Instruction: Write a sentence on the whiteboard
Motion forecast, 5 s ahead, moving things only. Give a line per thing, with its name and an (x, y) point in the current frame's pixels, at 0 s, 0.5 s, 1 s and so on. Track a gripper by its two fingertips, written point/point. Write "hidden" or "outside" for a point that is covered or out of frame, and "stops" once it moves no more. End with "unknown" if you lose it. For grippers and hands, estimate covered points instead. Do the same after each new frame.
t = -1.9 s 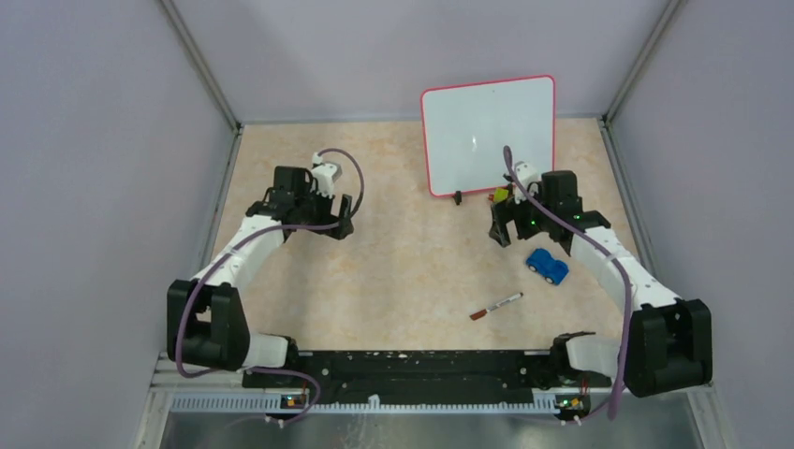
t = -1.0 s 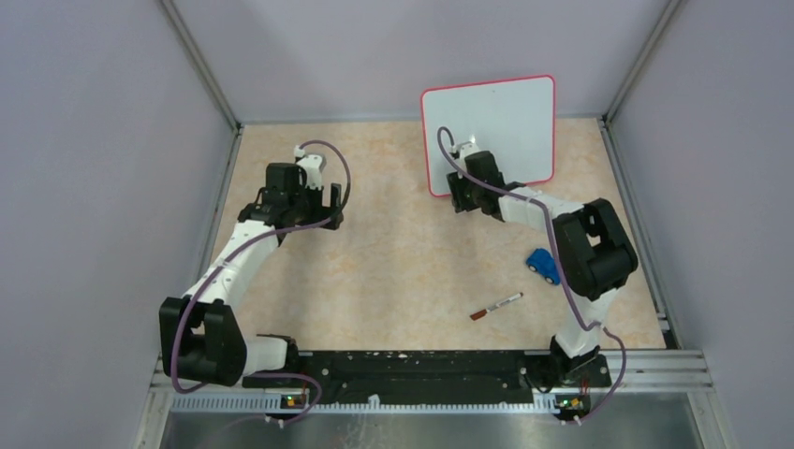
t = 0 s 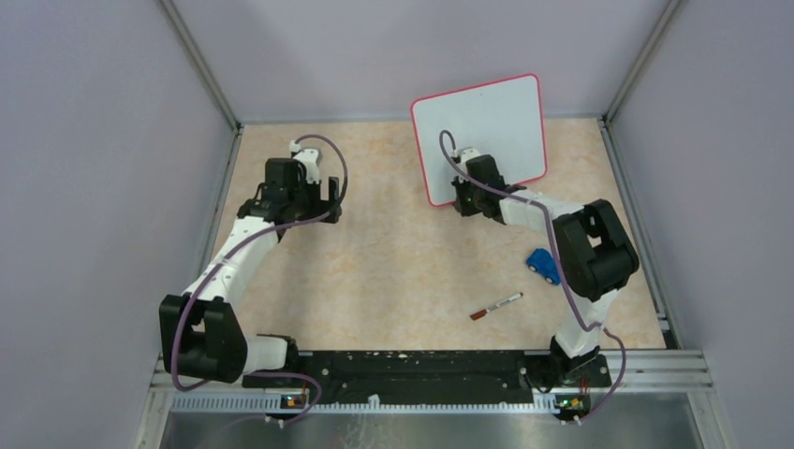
red-framed whiteboard: (479, 140) (469, 157) (438, 183) (429, 192) stops
white marker pen: (498, 305) (498, 305) (498, 305) (498, 305) (498, 305) (498, 305) (498, 305) (498, 305) (498, 305) (493, 299) (475, 280)
red marker cap: (478, 315) (478, 315) (478, 315) (478, 315) (478, 315) (478, 315) (478, 315) (478, 315) (478, 315) (472, 305) (454, 276)
robot's left gripper: (307, 208)/(340, 211) (307, 201)/(339, 203) (290, 193)/(324, 189) (270, 191)/(303, 181) (278, 190)/(309, 180) (279, 189)/(310, 180) (279, 188)/(310, 179) (291, 180)/(322, 180) (310, 177)/(336, 185) (316, 175)/(341, 184) (322, 154)/(347, 169)
robot's right gripper: (458, 206)/(460, 205) (453, 226)/(455, 226) (434, 256)/(436, 255) (426, 270)/(432, 265) (435, 260)/(448, 247) (450, 257)/(464, 248) (492, 251)/(507, 242) (494, 272)/(501, 245) (501, 306)/(498, 285) (499, 300)/(498, 297) (483, 285)/(483, 283)

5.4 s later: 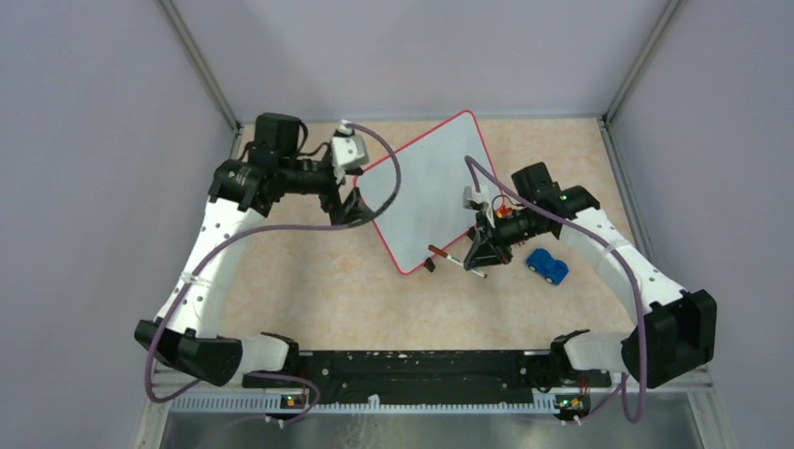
white marker pen: (458, 262) (454, 272) (454, 277) (461, 233) (451, 225) (444, 222) (443, 223) (441, 223) (468, 207) (473, 213) (465, 215)
red marker cap: (437, 251) hidden hidden hidden hidden (422, 225) (421, 226) (417, 225) (351, 196) hidden hidden
robot's left gripper: (365, 175)/(374, 213) (427, 245)/(412, 280) (424, 267)/(422, 270) (416, 237)/(416, 237) (419, 225)/(419, 226) (421, 230)/(421, 230) (421, 233)/(421, 234) (417, 229)/(417, 229) (354, 204)/(354, 204) (304, 232)/(304, 232) (311, 259)/(311, 259)
robot's right gripper: (465, 265)/(465, 264) (456, 280)/(456, 279) (454, 283)/(454, 282) (454, 256)/(460, 242) (449, 221)/(454, 209) (441, 224)/(443, 218) (440, 227)/(441, 225) (446, 221)/(446, 220) (472, 207)/(473, 206) (473, 215)/(474, 213) (464, 216)/(465, 214)

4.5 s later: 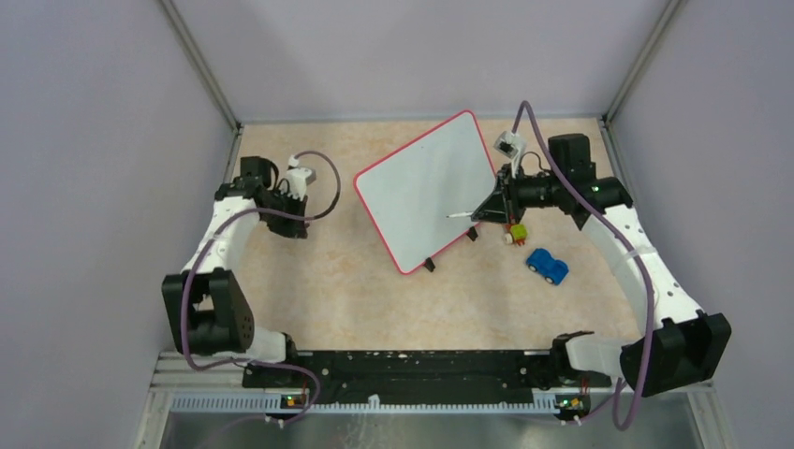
red-framed whiteboard: (429, 192) (429, 192) (429, 192) (429, 192) (429, 192) (429, 192) (437, 198) (448, 206) stops
white marker pen: (473, 213) (465, 215) (463, 217) (463, 216) (460, 216) (463, 222) stops
robot's left gripper: (304, 235)/(305, 236) (311, 259)/(311, 259) (315, 263)/(323, 267) (322, 225)/(337, 230) (360, 186)/(370, 185) (404, 199)/(413, 199) (424, 212)/(431, 214) (437, 225)/(441, 228) (428, 231)/(432, 233) (413, 242)/(417, 245) (409, 250)/(409, 250)

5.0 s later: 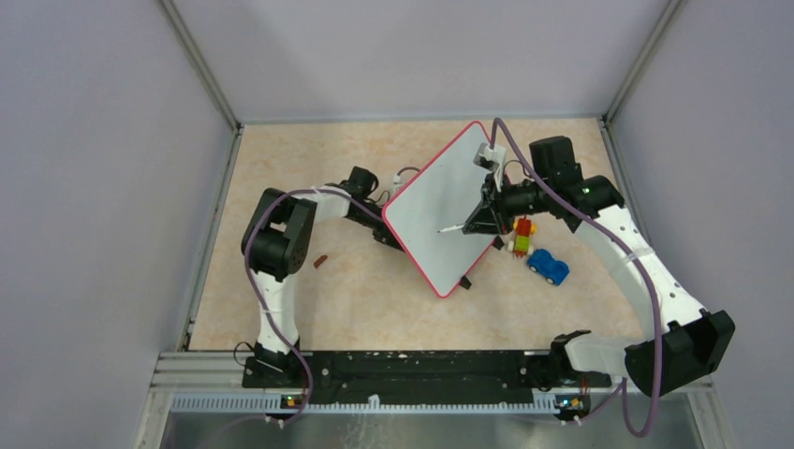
white marker pen: (463, 227) (462, 227) (462, 226) (462, 216) (461, 207) (462, 205) (463, 207) (463, 208) (460, 210) (455, 213) (453, 213)
robot's left gripper: (411, 250)/(411, 250) (422, 253)/(422, 253) (413, 239)/(413, 239) (390, 219)/(397, 221) (373, 165)/(384, 171) (411, 163)/(422, 172) (419, 184)/(419, 184) (413, 191)/(413, 191) (419, 186)/(419, 186) (422, 189)/(422, 189) (424, 189)/(425, 190)
robot's right gripper: (463, 228)/(464, 226) (462, 227)/(463, 225) (462, 227)/(463, 225) (461, 217)/(462, 215) (457, 203)/(458, 201) (462, 207)/(463, 205) (464, 209)/(465, 207) (463, 210)/(464, 207) (460, 212)/(461, 210) (454, 214)/(455, 212) (453, 218)/(454, 215)

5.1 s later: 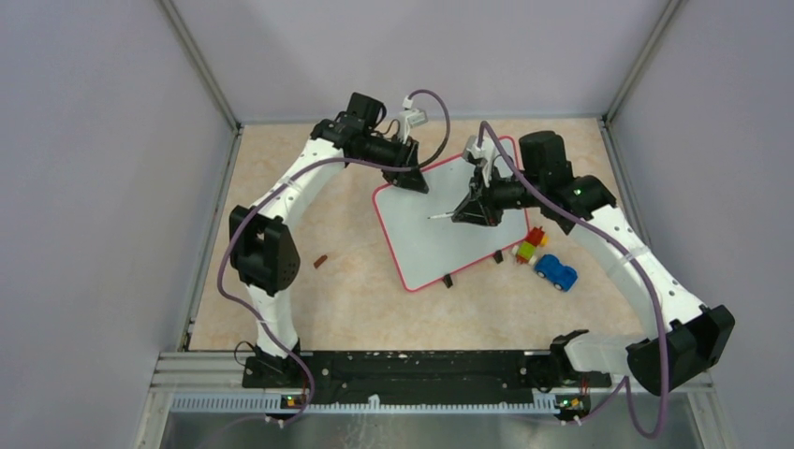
white marker pen: (453, 213) (434, 205) (418, 197) (416, 193) (417, 192) (413, 196) (411, 205) (417, 211) (422, 213) (425, 213) (428, 209)
robot's left gripper: (423, 186)/(427, 189) (389, 179)/(395, 183) stops
robot's right gripper: (452, 216)/(453, 213) (430, 206)/(431, 204) (415, 198)/(417, 195) (411, 197)/(412, 194) (413, 193)/(414, 191) (408, 197)/(410, 195) (403, 203)/(405, 201) (411, 211)/(413, 208) (416, 217)/(417, 214) (409, 225)/(410, 223) (421, 211)/(423, 208)

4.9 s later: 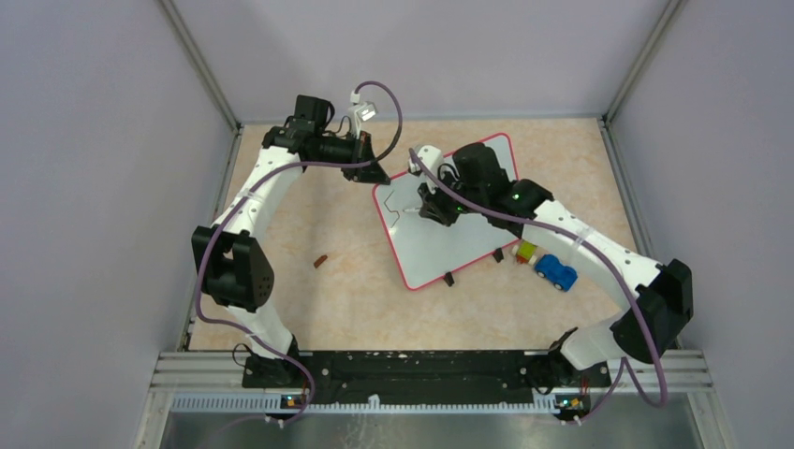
white marker pen: (428, 210) (426, 205) (429, 214) (430, 200) (432, 205) (435, 202) (436, 200) (437, 204) (439, 211) (443, 204) (444, 197)
robot's right gripper: (421, 211)/(423, 208) (420, 205)/(422, 203) (423, 214)/(424, 212) (424, 201)/(425, 199) (426, 205)/(428, 202) (426, 213)/(427, 211) (430, 194)/(432, 192) (432, 211)/(433, 209) (434, 209)/(436, 207) (436, 204)/(438, 202) (436, 197)/(438, 195)

